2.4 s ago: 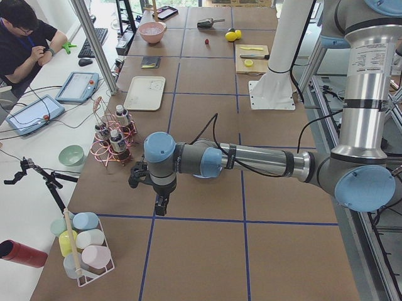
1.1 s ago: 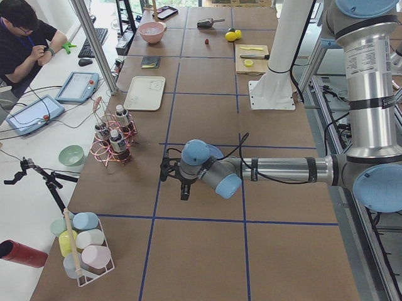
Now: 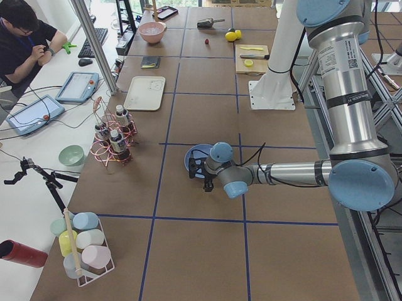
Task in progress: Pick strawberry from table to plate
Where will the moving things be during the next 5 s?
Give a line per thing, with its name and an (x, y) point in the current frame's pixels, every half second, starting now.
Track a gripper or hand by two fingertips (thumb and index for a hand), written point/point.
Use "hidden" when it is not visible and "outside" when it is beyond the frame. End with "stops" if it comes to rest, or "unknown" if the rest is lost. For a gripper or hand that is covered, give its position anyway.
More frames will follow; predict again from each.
blue plate: (203, 161) (203, 160) (203, 160) (198, 152) (187, 134) (176, 117) (185, 103) (196, 91) (200, 91) (203, 93) (204, 93)
robot's left gripper: (205, 188)/(204, 171) (205, 185)/(205, 174) (205, 181)/(205, 178) (204, 175)/(204, 174) (204, 164)/(204, 163) (183, 132)/(183, 131) (191, 106)/(191, 106) (206, 101)/(206, 100) (210, 101)/(210, 100) (207, 99)/(204, 90) (199, 98)/(195, 85)
robot's right gripper: outside outside outside outside (192, 0)/outside (191, 8)/(192, 3) (192, 18)/(193, 13) (195, 26)/(197, 21) (197, 29)/(198, 24) (199, 31)/(200, 26) (203, 37)/(204, 30)

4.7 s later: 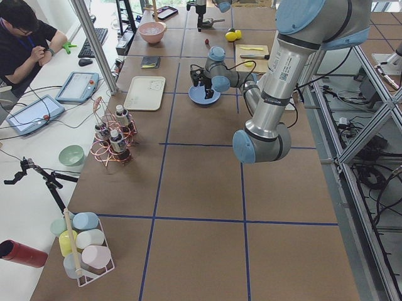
red strawberry: (207, 42) (207, 42) (207, 42) (207, 42) (207, 42) (207, 42) (204, 40) (199, 36) hidden hidden hidden
robot's left gripper: (204, 98)/(200, 86) (199, 97)/(195, 84) (198, 97)/(194, 84) (198, 97)/(194, 84) (198, 97)/(194, 85) (198, 98)/(194, 85) (198, 97)/(194, 84) (188, 97)/(186, 84) (177, 106)/(179, 93) (168, 116)/(171, 103) (165, 118)/(169, 105)
robot's right gripper: (200, 33)/(201, 27) (204, 40)/(205, 33) (204, 43)/(204, 37) (206, 44)/(206, 38) (207, 44)/(207, 40) (207, 43)/(207, 41) (204, 41)/(204, 39) (197, 40)/(197, 38) (194, 58)/(194, 55) (193, 77)/(194, 74) (197, 86)/(198, 83)

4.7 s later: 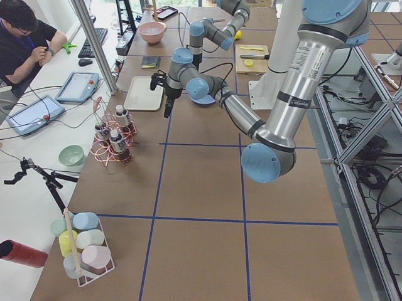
hand on the left: (43, 47)/(46, 48) (43, 47)/(46, 48) (43, 47)/(46, 48) (44, 47)/(47, 48) (44, 47)/(47, 48) (44, 47)/(47, 48) (44, 47)/(47, 48) (43, 47)/(47, 48) (45, 47)/(48, 48) (47, 47)/(52, 50) (50, 47)/(55, 51)
robot's left gripper: (166, 117)/(170, 104) (165, 118)/(169, 105) (165, 118)/(168, 105) (165, 118)/(168, 105) (165, 118)/(168, 105) (165, 118)/(168, 105) (163, 120)/(167, 107) (153, 130)/(160, 117) (132, 167)/(144, 153) (134, 213)/(148, 194) (147, 221)/(157, 200)
robot's right gripper: (194, 81)/(195, 79) (198, 88)/(199, 85) (201, 92)/(202, 89) (204, 94)/(204, 91) (205, 95)/(206, 92) (204, 96)/(206, 89) (196, 80)/(198, 72) (186, 47)/(186, 39) (184, 20)/(183, 13) (198, 7)/(196, 2) (197, 6)/(195, 2)

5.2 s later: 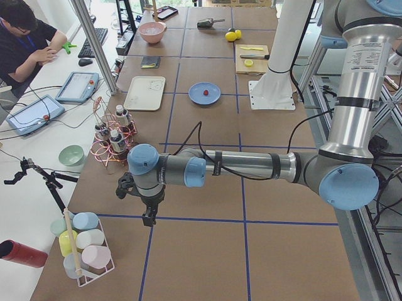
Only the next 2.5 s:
hand on the right: (41, 58)/(40, 63) (47, 43)/(40, 63) stops

